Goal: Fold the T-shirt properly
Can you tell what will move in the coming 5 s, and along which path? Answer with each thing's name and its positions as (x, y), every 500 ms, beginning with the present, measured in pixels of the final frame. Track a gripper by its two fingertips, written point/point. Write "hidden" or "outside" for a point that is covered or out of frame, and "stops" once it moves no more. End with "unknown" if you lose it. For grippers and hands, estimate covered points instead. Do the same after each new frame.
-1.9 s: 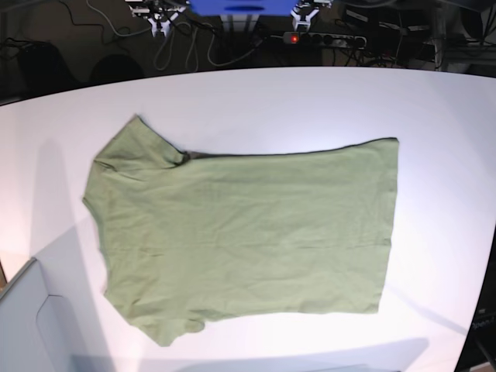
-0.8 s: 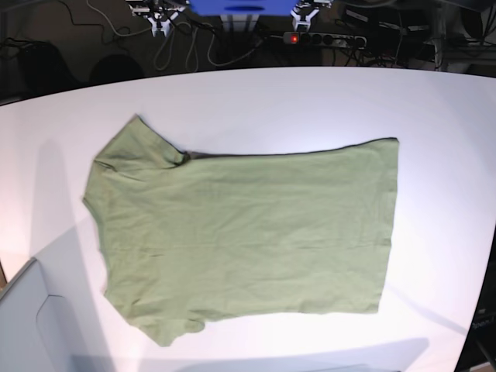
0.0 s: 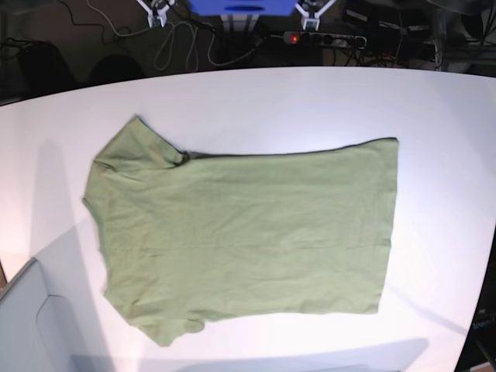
green T-shirt: (235, 231) (235, 231) (235, 231) (235, 231) (235, 231) (235, 231) (235, 231) (235, 231) (235, 231) (233, 226) (232, 217)
robot's left gripper: outside (333, 9)/(333, 9) (368, 58)/(358, 56) (423, 116)/(402, 121) (426, 138)/(407, 149) (414, 136)/(398, 145) (407, 138)/(406, 139) (407, 136)/(406, 136) (407, 136)/(406, 136) (407, 136)/(406, 137) (405, 121)/(404, 121)
robot's right gripper: outside (147, 7)/(147, 7) (145, 40)/(136, 43) (153, 77)/(127, 85) (152, 86)/(125, 94) (151, 93)/(125, 101) (149, 126)/(121, 133) (138, 139)/(109, 145) (135, 133)/(108, 138) (122, 129)/(121, 129) (111, 124)/(110, 124)

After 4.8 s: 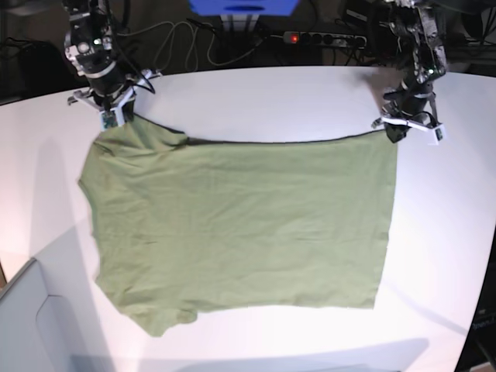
green T-shirt: (232, 222) (233, 210) (234, 205) (236, 213) (237, 217) stops
robot's left gripper: (407, 130)/(406, 131) (405, 113)/(404, 114) (415, 112)/(414, 112) (419, 139)/(418, 139) (420, 156)/(419, 156) (415, 160)/(414, 161) (416, 168)/(415, 168) (418, 168)/(413, 171) (427, 157)/(414, 167) (417, 151)/(406, 160) (411, 150)/(410, 150)
robot's right gripper: (121, 124)/(120, 124) (104, 118)/(103, 118) (98, 124)/(97, 124) (103, 161)/(102, 161) (113, 187)/(112, 187) (122, 208)/(121, 208) (121, 208)/(120, 208) (129, 198)/(123, 199) (130, 184)/(109, 191) (108, 185)/(86, 190) (98, 170)/(78, 172)

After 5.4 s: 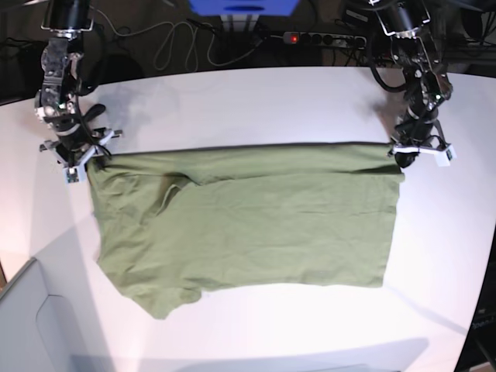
green T-shirt: (238, 219) (234, 215) (236, 210) (235, 193) (234, 178) (233, 165) stops
robot's left gripper: (411, 150)/(410, 150) (414, 159)/(413, 159) (412, 149)/(411, 150) (409, 124)/(409, 125) (424, 117)/(424, 118) (417, 101)/(416, 101) (416, 94)/(415, 95) (437, 96)/(426, 104) (464, 155)/(453, 164) (430, 228)/(418, 236) (403, 231)/(390, 237)
robot's right gripper: (94, 169)/(81, 170) (81, 184)/(79, 185) (83, 178)/(81, 178) (86, 147)/(84, 148) (80, 120)/(78, 121) (81, 112)/(79, 113) (81, 109)/(79, 109) (95, 117)/(67, 125) (109, 184)/(80, 191) (111, 186)/(83, 193) (112, 177)/(84, 184)

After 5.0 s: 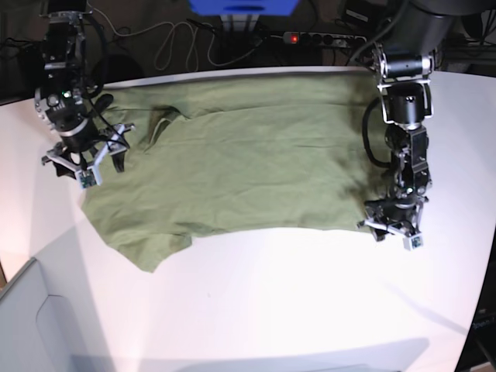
green T-shirt: (233, 161) (233, 161) (233, 161) (233, 160) (233, 159) (233, 157) (234, 153) (236, 145) (236, 138) (236, 132) (236, 129)
robot's left gripper: (403, 231)/(390, 237) (397, 229)/(396, 229) (397, 224)/(396, 224) (397, 218)/(396, 218) (397, 218)/(396, 218) (395, 208)/(394, 208) (404, 206)/(403, 206) (407, 199)/(406, 199) (413, 188)/(412, 188) (422, 186)/(421, 186) (418, 170)/(417, 171)
robot's right gripper: (112, 177)/(84, 184) (107, 212)/(78, 218) (122, 268)/(96, 267) (136, 252)/(112, 254) (122, 254)/(121, 254) (117, 245)/(116, 246) (105, 234)/(104, 234) (99, 222)/(98, 223) (90, 211)/(89, 211) (90, 207)/(90, 208) (92, 198)/(91, 198)

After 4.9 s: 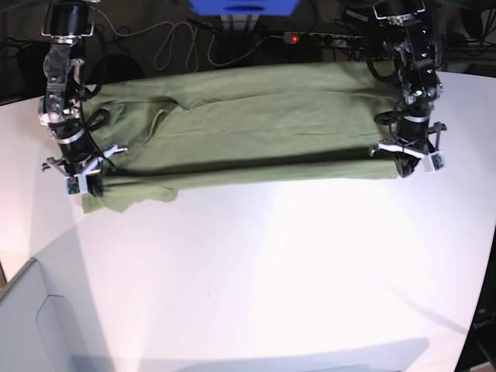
robot's left gripper: (418, 172)/(417, 173) (416, 163)/(415, 164) (416, 163)/(415, 163) (412, 156)/(410, 157) (422, 155)/(412, 160) (422, 155)/(411, 160) (421, 155)/(411, 160) (422, 154)/(412, 159) (424, 154)/(413, 159) (426, 142)/(416, 148) (429, 132)/(407, 145)
robot's right gripper: (92, 198)/(91, 198) (93, 188)/(92, 188) (94, 181)/(93, 181) (99, 180)/(88, 182) (110, 199)/(81, 205) (118, 200)/(100, 204) (112, 189)/(111, 189) (97, 165)/(97, 165) (90, 144)/(89, 144) (107, 156)/(107, 156) (125, 143)/(125, 144)

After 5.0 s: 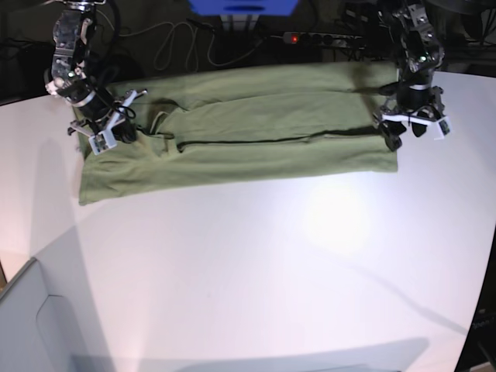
green T-shirt: (236, 128) (236, 128) (236, 128) (236, 128) (236, 128) (236, 128) (236, 128) (236, 128) (243, 132) stops
robot's left gripper: (429, 132)/(407, 145) (415, 122)/(396, 134) (416, 116)/(397, 127) (416, 102)/(395, 113) (411, 85)/(391, 96) (418, 83)/(399, 95) (411, 88)/(403, 93) (405, 90)/(404, 91) (426, 105)/(426, 105) (421, 105)/(421, 106) (421, 100)/(414, 107)
robot's right gripper: (125, 143)/(125, 144) (110, 163)/(110, 163) (110, 162)/(110, 162) (110, 162)/(110, 162) (111, 161)/(110, 161) (111, 161)/(111, 161) (111, 161)/(110, 161) (111, 161)/(110, 161) (111, 162)/(110, 162) (112, 160)/(111, 161) (112, 155)/(112, 155)

